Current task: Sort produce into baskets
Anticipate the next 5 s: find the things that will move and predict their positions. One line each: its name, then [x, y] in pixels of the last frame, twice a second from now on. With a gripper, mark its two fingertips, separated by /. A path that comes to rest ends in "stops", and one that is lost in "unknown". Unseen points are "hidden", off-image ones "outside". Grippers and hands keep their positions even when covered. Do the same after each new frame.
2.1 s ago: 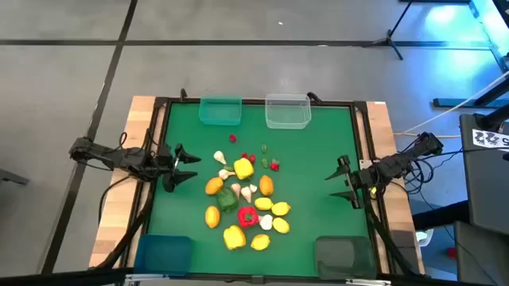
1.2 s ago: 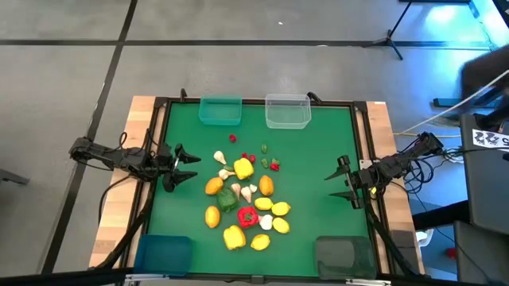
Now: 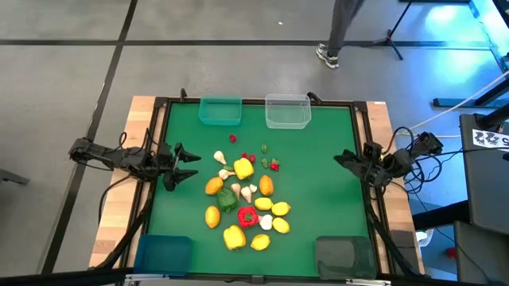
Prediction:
robot's left gripper: [201, 159]/[198, 171] [195, 142]/[195, 148] [196, 143]/[196, 148] [177, 125]/[167, 130] [185, 117]/[184, 129] [179, 113]/[180, 123] stops
robot's right gripper: [342, 164]/[333, 159] [354, 135]/[348, 130] [339, 133]/[340, 123] [307, 144]/[315, 130] [278, 157]/[285, 146] [271, 182]/[280, 169] [260, 185]/[275, 174] [258, 188]/[274, 179] [263, 185]/[272, 181] [265, 182]/[274, 176] [285, 222]/[294, 214]

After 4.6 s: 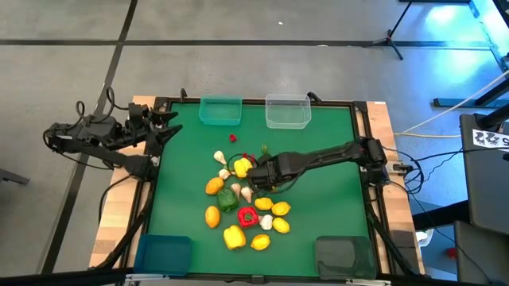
orange mango: [268, 184] hidden hidden hidden [335, 264] [342, 260] stops
robot's left gripper: [179, 114]/[183, 126] [179, 115]/[183, 125] [185, 118]/[190, 127] [191, 122]/[198, 131] [191, 122]/[198, 131] [193, 125]/[198, 135] [194, 132]/[199, 142] [193, 135]/[198, 146] stops
robot's right gripper: [267, 184]/[277, 178] [293, 232]/[303, 225] [337, 270]/[350, 266] [321, 257]/[333, 253] [318, 255]/[336, 250] [307, 217]/[323, 207] [275, 203]/[280, 184] [278, 214]/[279, 197] [277, 217]/[279, 200] stops

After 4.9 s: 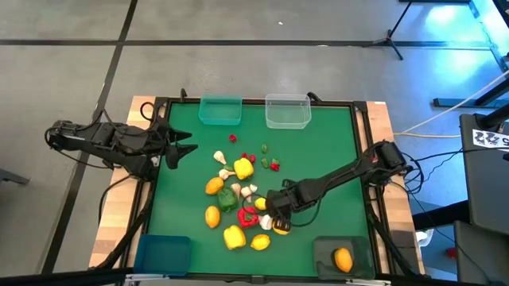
orange mango: [343, 259] [343, 259] [343, 259] [343, 259] [343, 259] [343, 259] [328, 264] stops
robot's right gripper: [277, 213]/[279, 204] [286, 217]/[289, 208] [322, 246]/[328, 237] [355, 258]/[363, 252] [360, 261]/[369, 255] [356, 262]/[368, 253] [334, 253]/[344, 245] [284, 224]/[292, 212] [278, 231]/[284, 217] stops

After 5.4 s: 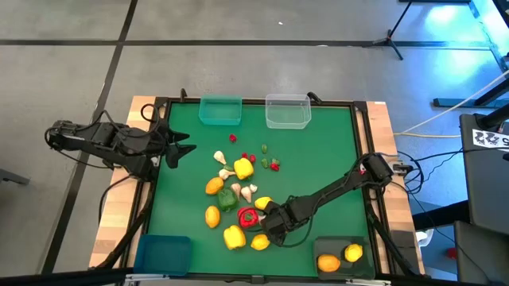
robot's right gripper: [278, 231]/[285, 218] [280, 230]/[284, 222] [286, 234]/[290, 225] [319, 254]/[325, 245] [324, 254]/[331, 245] [323, 256]/[329, 247] [322, 256]/[330, 245] [320, 260]/[330, 246] [275, 238]/[282, 221] [251, 234]/[254, 217] [257, 241]/[258, 223]

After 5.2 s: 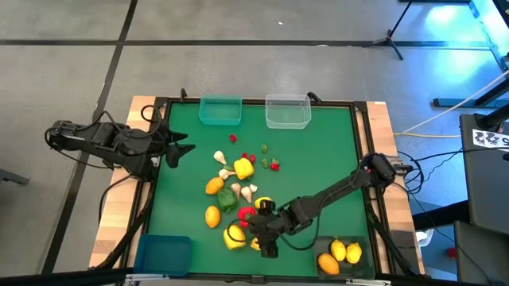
yellow lemon: [260, 242] hidden hidden hidden [281, 243] [310, 247] hidden hidden [326, 246] hidden hidden
robot's right gripper: [257, 245]/[257, 227] [260, 254]/[259, 237] [262, 250]/[262, 235] [261, 248]/[262, 239] [274, 244]/[277, 233] [316, 259]/[322, 249] [347, 268]/[355, 260] [344, 264]/[352, 258] [324, 253]/[332, 246] [329, 258]/[336, 251] [323, 256]/[329, 247]

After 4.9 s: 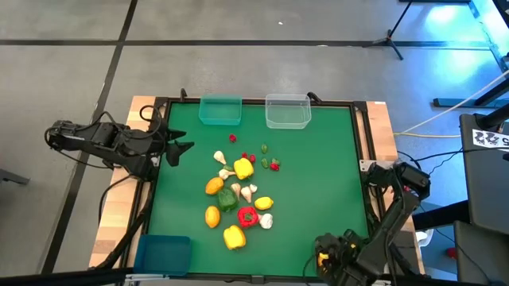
robot's right gripper: [325, 257]/[331, 249] [322, 257]/[331, 245] [322, 256]/[331, 245] [298, 235]/[307, 224] [264, 208]/[269, 195] [261, 205]/[261, 191] [262, 210]/[262, 197] [266, 209]/[266, 200] [268, 209]/[269, 201] [277, 212]/[277, 204] [316, 250]/[318, 241]

